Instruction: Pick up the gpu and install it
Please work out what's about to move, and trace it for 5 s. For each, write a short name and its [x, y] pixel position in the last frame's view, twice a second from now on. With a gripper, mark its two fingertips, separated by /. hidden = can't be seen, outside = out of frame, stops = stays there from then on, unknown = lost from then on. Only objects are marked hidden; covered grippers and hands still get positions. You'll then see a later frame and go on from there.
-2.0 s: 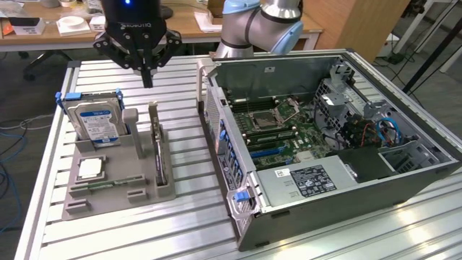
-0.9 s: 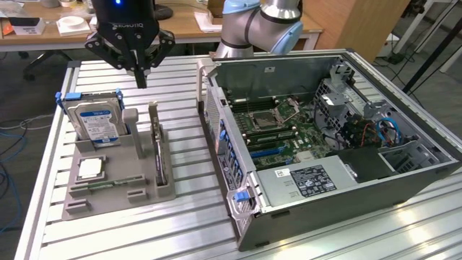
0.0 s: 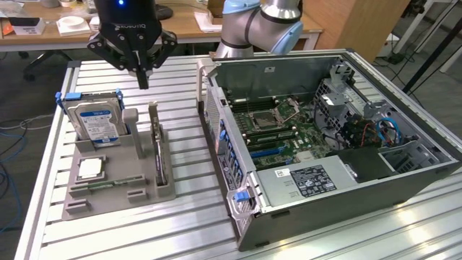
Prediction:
gripper: [145, 87]/[145, 87] [146, 87]/[146, 87] [146, 87]/[146, 87] [146, 88]/[146, 88] [147, 88]/[146, 88] [147, 89]/[146, 90] [147, 91]/[146, 91] [148, 91]/[148, 91] [152, 91]/[151, 91] [155, 91]/[154, 91] [157, 92]/[157, 92]

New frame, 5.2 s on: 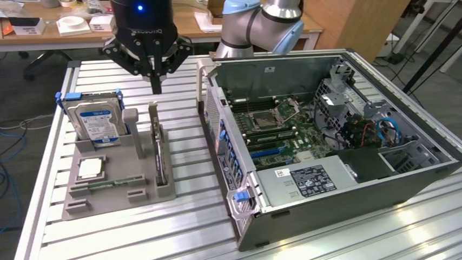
gripper: [158, 92]/[157, 92] [160, 92]/[160, 92] [162, 92]/[162, 92] [163, 93]/[162, 93] [163, 96]/[163, 96] [164, 99]/[163, 99] [164, 99]/[163, 99] [164, 99]/[163, 99] [164, 99]/[163, 99] [171, 99]/[156, 100] [175, 98]/[152, 100]

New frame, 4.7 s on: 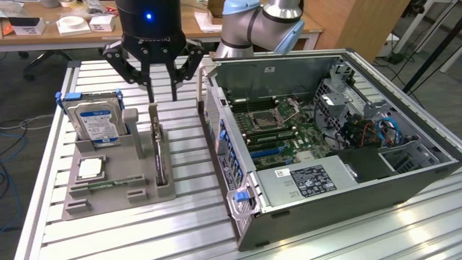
gripper: [173, 99]/[154, 100] [175, 98]/[152, 100] [175, 98]/[152, 100] [175, 99]/[152, 100] [175, 100]/[152, 102] [175, 102]/[152, 103] [175, 103]/[153, 105] [175, 104]/[153, 106] [176, 105]/[153, 107] stops

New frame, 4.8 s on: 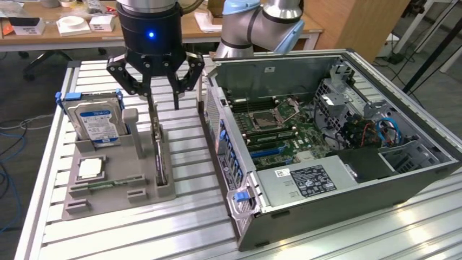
gripper: [176, 107]/[153, 109] [176, 109]/[154, 110] [176, 110]/[154, 112] [176, 111]/[154, 113] [176, 112]/[154, 114] [176, 114]/[155, 116] [176, 115]/[155, 117] [176, 116]/[155, 118] [176, 118]/[155, 119] stops

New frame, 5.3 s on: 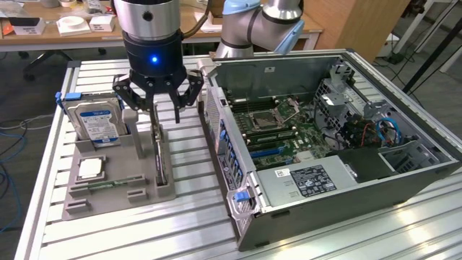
gripper: [177, 121]/[156, 123] [177, 122]/[156, 124] [177, 123]/[156, 125] [177, 124]/[156, 126] [177, 125]/[157, 127] [177, 127]/[157, 129] [177, 128]/[157, 130] [174, 129]/[153, 131] [170, 130]/[150, 132] [168, 132]/[147, 134] [166, 133]/[145, 135]

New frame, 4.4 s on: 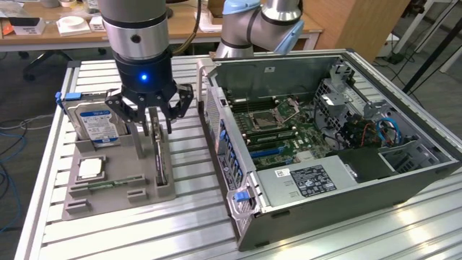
gripper: [168, 131]/[148, 133] [166, 132]/[146, 135] [164, 134]/[144, 136] [163, 135]/[142, 137] [161, 136]/[141, 138] [160, 137]/[139, 139] [158, 138]/[138, 140] [157, 139]/[136, 141] [156, 140]/[135, 143] stops

